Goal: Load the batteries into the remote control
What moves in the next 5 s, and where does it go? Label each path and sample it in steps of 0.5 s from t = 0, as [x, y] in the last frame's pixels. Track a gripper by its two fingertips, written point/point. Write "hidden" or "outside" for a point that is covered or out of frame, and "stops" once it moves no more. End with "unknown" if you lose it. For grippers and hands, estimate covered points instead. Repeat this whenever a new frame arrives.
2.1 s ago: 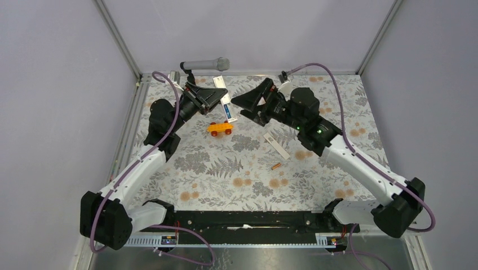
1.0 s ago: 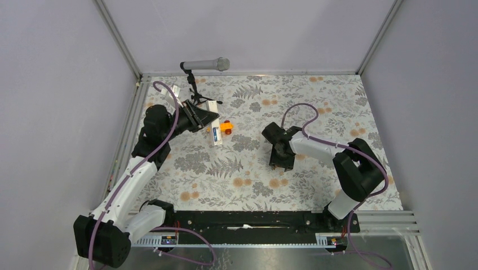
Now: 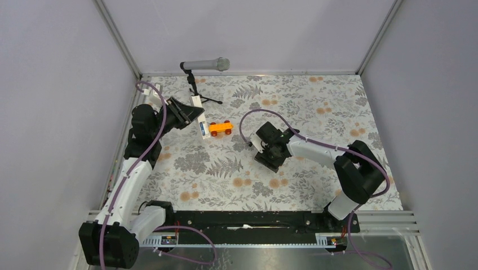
white remote control: [201, 117] [201, 117] [200, 115] [200, 113] [199, 113] [200, 113] [209, 121] [228, 137] [235, 136] stops
orange battery: hidden hidden hidden hidden hidden hidden hidden [258, 145] [239, 148] stops
robot's left gripper: [200, 110]/[203, 109] [200, 110]/[202, 108] [198, 105]/[201, 104] [199, 104]/[201, 103] [200, 105]/[202, 104] [200, 104]/[202, 103] [210, 119]/[212, 118] [229, 131]/[230, 129] [235, 130]/[236, 128] [237, 128]/[237, 125] [237, 127]/[238, 124]
robot's right gripper: [273, 169]/[279, 159] [275, 170]/[276, 158] [275, 170]/[275, 161] [274, 166]/[275, 162] [272, 164]/[275, 157] [276, 163]/[276, 162] [269, 152]/[269, 152] [256, 140]/[256, 140] [238, 142]/[238, 142] stops

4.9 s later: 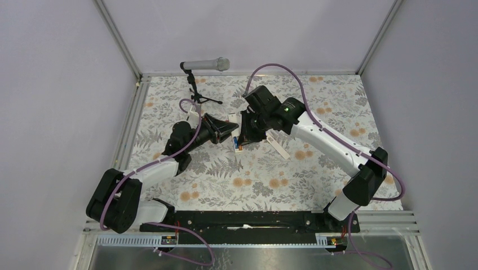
white remote control: [236, 133] [237, 133] [236, 132] [234, 128] [232, 123] [231, 121] [231, 121] [231, 122] [231, 122] [232, 125] [233, 126]
orange battery: [240, 147] [240, 144] [240, 142] [238, 137] hidden [235, 126] [235, 126] [235, 126] [235, 127] [237, 134] [238, 137]
robot's left gripper: [237, 127]/[238, 125] [238, 127]/[238, 124] [238, 127]/[238, 124] [235, 121]/[235, 118] [234, 117]/[233, 113] [234, 115]/[232, 111] [233, 114]/[231, 110] [233, 115]/[232, 111] [233, 115]/[231, 111] [232, 119]/[232, 116] [235, 118]/[235, 116]
robot's right gripper: [240, 144]/[240, 144] [237, 140]/[241, 140] [232, 138]/[245, 138] [240, 140]/[253, 145] [231, 128]/[240, 134] [234, 127]/[241, 133] [235, 126]/[241, 132] [234, 127]/[240, 133] [233, 127]/[238, 135] [229, 129]/[236, 136] [234, 135]/[238, 137]

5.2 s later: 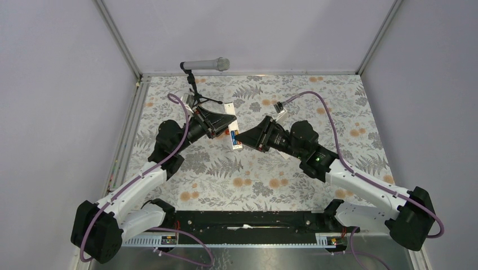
white remote control: [233, 126] [233, 127] [231, 130] [228, 130] [232, 138] [239, 151] [246, 164] stops
orange battery: [238, 137] [238, 139] [237, 142] hidden hidden hidden [258, 166] stops
robot's left gripper: [235, 118]/[235, 116] [235, 118]/[235, 116] [230, 122]/[231, 120] [227, 126]/[229, 124] [217, 128]/[227, 118] [175, 138]/[189, 125] [174, 144]/[188, 131] [176, 144]/[190, 131] [177, 141]/[192, 129] [181, 138]/[195, 127] [182, 138]/[196, 127]
robot's right gripper: [235, 136]/[237, 138] [234, 135]/[242, 138] [223, 130]/[238, 125] [223, 140]/[230, 136] [225, 143]/[229, 140] [240, 155]/[242, 150] [253, 171]/[254, 166] [250, 170]/[253, 157] [273, 145]/[286, 133] [272, 147]/[282, 139] [264, 139]/[272, 134]

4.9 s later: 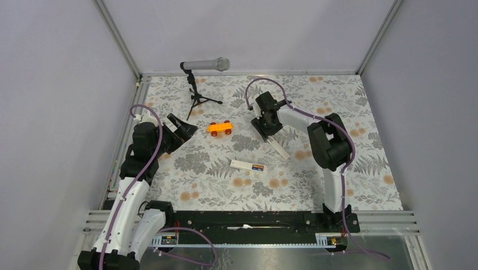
white battery cover: [277, 146] [277, 148] [277, 156] [273, 170] [273, 170] hidden hidden hidden [275, 167] [273, 164] [273, 163]
robot's left gripper: [182, 138]/[196, 127] [182, 138]/[196, 127] [198, 141]/[211, 131] [217, 147]/[230, 138] [215, 144]/[229, 135] [219, 143]/[230, 136] [222, 141]/[232, 135] [227, 142]/[237, 137] [225, 140]/[235, 136] [219, 138]/[229, 133] [222, 141]/[232, 137]
robot's right gripper: [265, 140]/[273, 134] [266, 138]/[270, 135] [267, 143]/[271, 140] [265, 150]/[274, 140] [272, 168]/[279, 156] [273, 173]/[279, 164] [273, 168]/[276, 164] [271, 169]/[277, 160] [267, 166]/[274, 157] [264, 158]/[266, 155] [261, 159]/[265, 153]

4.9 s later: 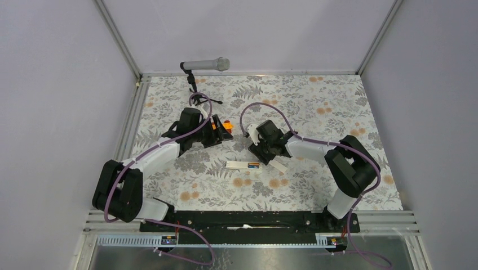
robot's left gripper: [222, 141]/[232, 137] [224, 143]/[234, 139] [235, 143]/[244, 139] [235, 141]/[243, 138] [240, 144]/[247, 141] [244, 147]/[251, 143] [249, 149]/[256, 146] [252, 150]/[259, 147] stops
robot's right gripper: [262, 160]/[268, 152] [261, 158]/[264, 154] [263, 158]/[268, 151] [261, 160]/[267, 152] [262, 156]/[265, 152] [262, 156]/[269, 150] [279, 154]/[294, 158] [278, 167]/[288, 174] [277, 161]/[286, 167] stops

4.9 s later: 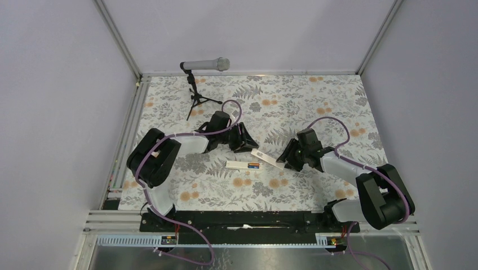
white battery cover: [268, 159] [270, 161] [268, 165] [270, 163] [270, 163] [246, 143] [244, 148] [245, 146] [245, 145] [248, 160] [243, 163]
robot's left gripper: [254, 149]/[258, 146] [257, 153]/[262, 149] [254, 160]/[258, 157] [257, 157]/[257, 157] [256, 159]/[256, 159] [229, 141]/[230, 141] [225, 144]/[225, 144] [226, 142]/[226, 142] [226, 142]/[226, 141] [205, 147]/[218, 140] [206, 166]/[218, 158]
robot's right gripper: [277, 161]/[284, 166] [276, 161]/[284, 166] [276, 161]/[283, 166] [276, 161]/[283, 166] [273, 157]/[286, 165] [272, 143]/[284, 149] [263, 138]/[271, 144] [260, 143]/[262, 145] [260, 144]/[260, 144] [261, 157]/[261, 157] [253, 160]/[253, 160]

